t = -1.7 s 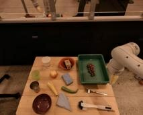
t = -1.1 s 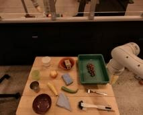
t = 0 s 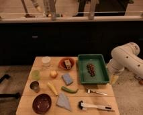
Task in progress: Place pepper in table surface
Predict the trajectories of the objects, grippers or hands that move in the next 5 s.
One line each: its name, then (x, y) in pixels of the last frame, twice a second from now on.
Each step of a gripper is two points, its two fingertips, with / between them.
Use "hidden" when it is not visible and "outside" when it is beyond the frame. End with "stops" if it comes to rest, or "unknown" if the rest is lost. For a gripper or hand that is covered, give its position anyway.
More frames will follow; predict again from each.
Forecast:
robot's right gripper: (111, 84)/(106, 67) (111, 84)/(106, 67) (110, 84)/(106, 68) (100, 87)/(98, 70) (92, 90)/(92, 73) (89, 91)/(89, 74) (89, 91)/(89, 74) (83, 95)/(82, 77) (77, 99)/(77, 81) (74, 99)/(74, 83) (70, 100)/(70, 84)

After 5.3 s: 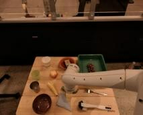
green chili pepper: (69, 90) (69, 90) (69, 90) (69, 91) (69, 91) (68, 91) (68, 88) (67, 87) (70, 83) (74, 80) (78, 77)
robot's right gripper: (68, 101)/(68, 85) (67, 100)/(66, 84) (69, 99)/(67, 85) (69, 97)/(67, 88) (68, 93)/(68, 91) (69, 92)/(68, 90) (69, 90)/(68, 87) (68, 88)/(68, 85) (69, 86)/(68, 83) (73, 81)/(73, 79) (78, 78)/(78, 76)

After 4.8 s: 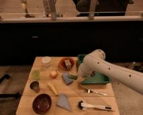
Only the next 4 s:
green chili pepper: (77, 78) (79, 77) (76, 80) (73, 84) (70, 87) (70, 89) stops
robot's right gripper: (77, 79)/(77, 76) (80, 78)/(80, 75) (77, 81)/(77, 78) (72, 85)/(72, 82) (70, 88)/(70, 86) (70, 90)/(70, 88) (70, 91)/(70, 88) (70, 95)/(70, 85) (70, 97)/(70, 82)

